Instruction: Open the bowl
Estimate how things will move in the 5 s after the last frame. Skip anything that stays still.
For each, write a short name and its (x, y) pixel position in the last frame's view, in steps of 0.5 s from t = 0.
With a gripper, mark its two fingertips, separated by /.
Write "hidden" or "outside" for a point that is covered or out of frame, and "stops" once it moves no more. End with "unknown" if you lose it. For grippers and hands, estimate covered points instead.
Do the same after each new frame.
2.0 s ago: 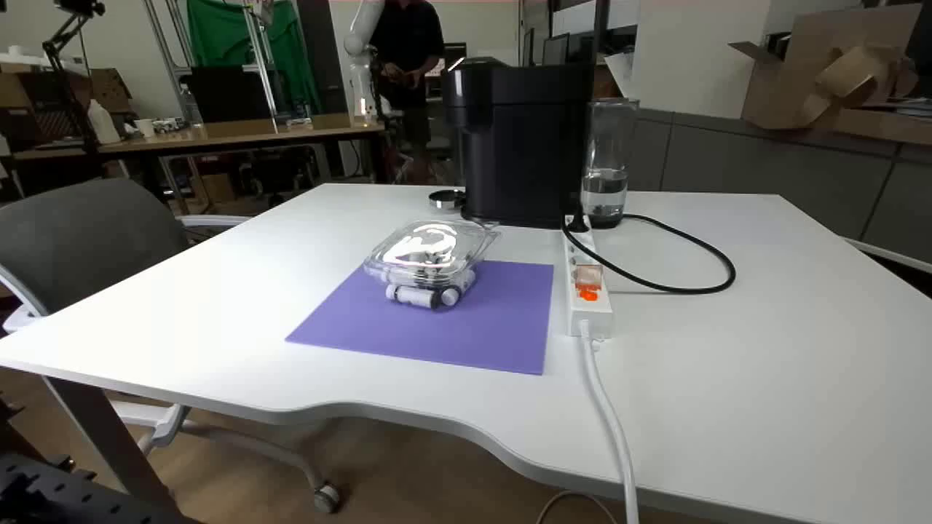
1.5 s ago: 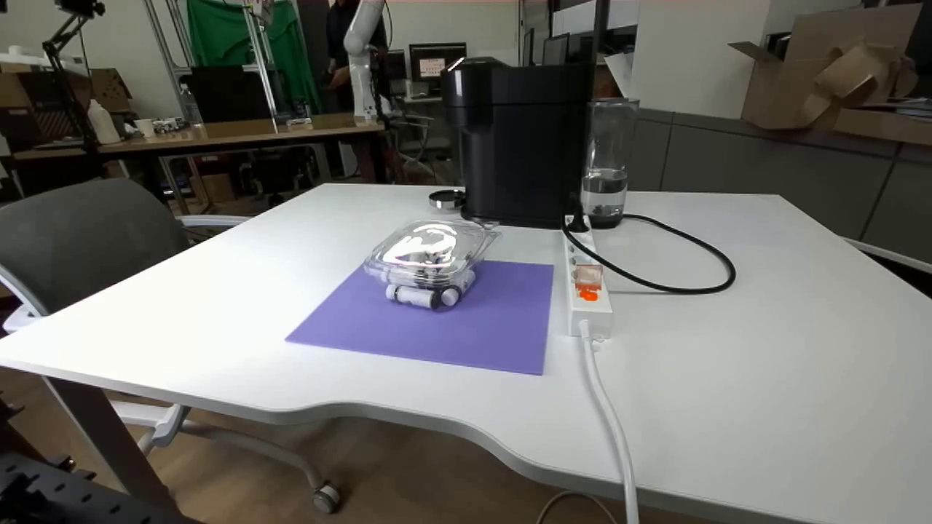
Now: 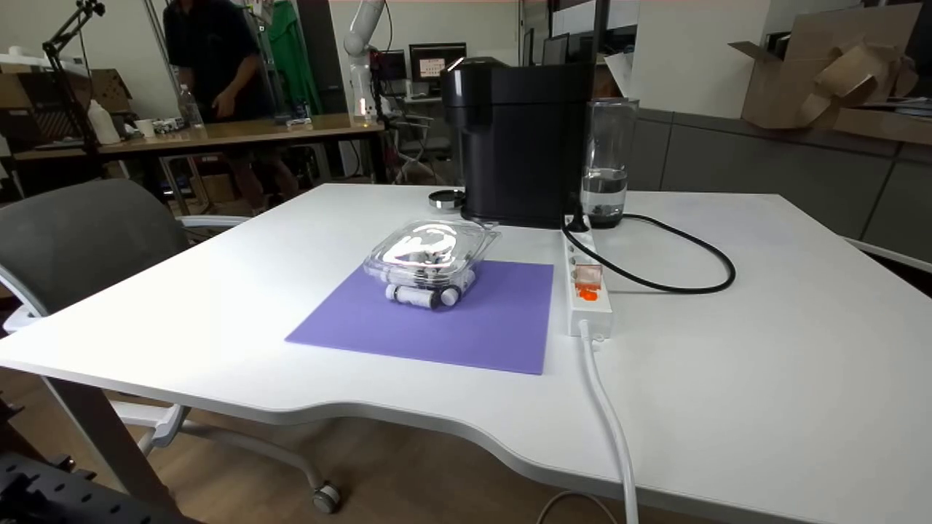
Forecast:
black robot gripper: outside outside (450, 48)/(520, 48) (449, 81)/(518, 82) (449, 114)/(515, 115) (452, 148)/(518, 150) (454, 187)/(517, 188) (453, 217)/(514, 217) (452, 222)/(511, 223) (448, 219)/(507, 223) (444, 217)/(503, 223)

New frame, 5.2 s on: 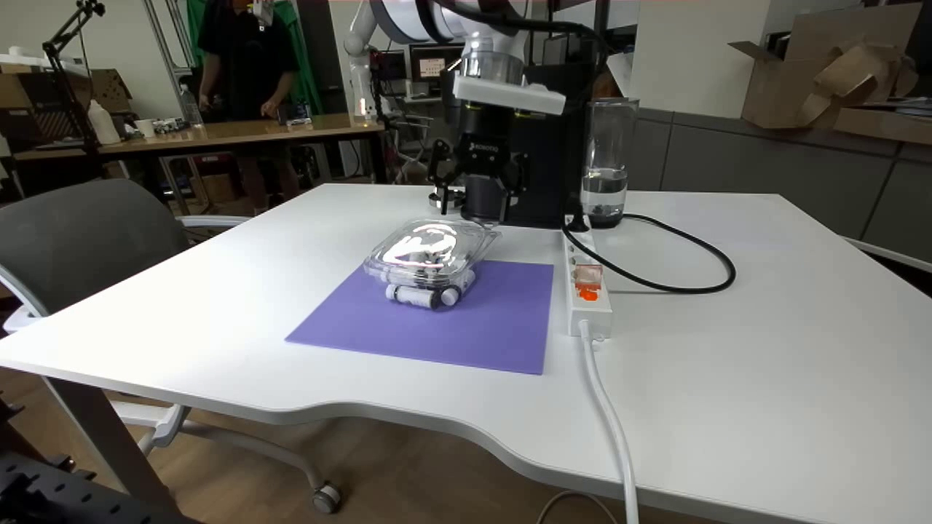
clear plastic lid: (431, 249) (431, 249) (431, 249) (431, 249) (431, 249) (430, 248) (415, 236) (398, 222) (385, 212) (371, 210) (353, 207)
black robot gripper: (443, 215)/(501, 223) (443, 219)/(502, 225) (443, 222)/(502, 228) (441, 226)/(501, 231) (439, 229)/(498, 234) (434, 229)/(493, 233) (410, 210)/(471, 221) (382, 186)/(445, 206) (351, 167)/(416, 197) (318, 167)/(386, 201) (297, 177)/(365, 200)

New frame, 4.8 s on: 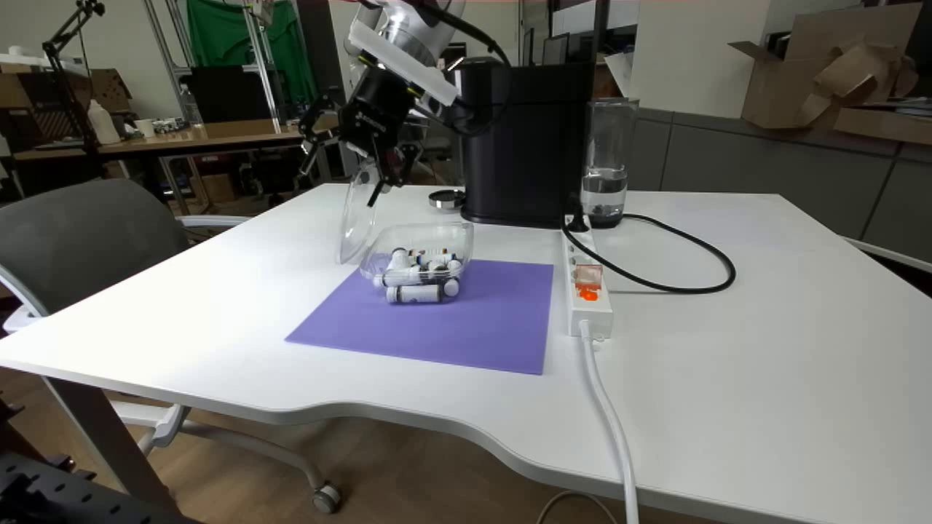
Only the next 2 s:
clear plastic lid: (357, 211) (346, 207) (310, 274) stops
black robot gripper: (300, 176)/(368, 205) (291, 178)/(360, 192) (261, 163)/(335, 172) (254, 151)/(331, 155) (291, 148)/(364, 148)

